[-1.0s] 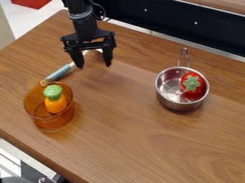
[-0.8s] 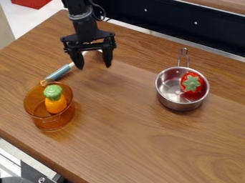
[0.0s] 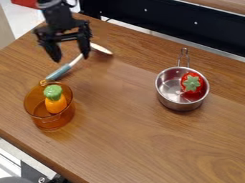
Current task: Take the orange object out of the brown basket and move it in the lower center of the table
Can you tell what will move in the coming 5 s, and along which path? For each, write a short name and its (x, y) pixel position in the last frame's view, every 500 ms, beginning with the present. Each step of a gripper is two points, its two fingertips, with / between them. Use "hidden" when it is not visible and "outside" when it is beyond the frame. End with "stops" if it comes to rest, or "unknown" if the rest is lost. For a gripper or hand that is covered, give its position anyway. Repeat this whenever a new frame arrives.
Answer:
orange toy carrot with green top: (55, 100) (55, 100) (55, 100) (55, 100) (55, 100) (55, 100) (55, 100) (57, 99) (56, 97) (55, 91) (60, 94)
black robot gripper: (57, 62)/(86, 58) (38, 63)/(60, 70) (31, 80)/(53, 87) (31, 89)/(56, 94) (32, 99)/(60, 101) (34, 99)/(62, 101) (33, 100)/(62, 101) (40, 102)/(67, 104) (43, 100)/(64, 101) (41, 94)/(62, 95) (45, 97)/(67, 98)

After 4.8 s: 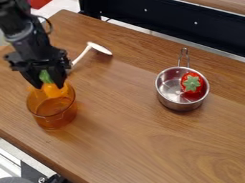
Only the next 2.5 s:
orange toy carrot with green top: (53, 84) (70, 108) (93, 132) (100, 143) stops
black robot gripper: (39, 88)/(60, 88) (55, 111)/(78, 112) (78, 134)/(102, 139) (80, 148)/(112, 156) (78, 136)/(113, 141) (86, 112)/(120, 112)

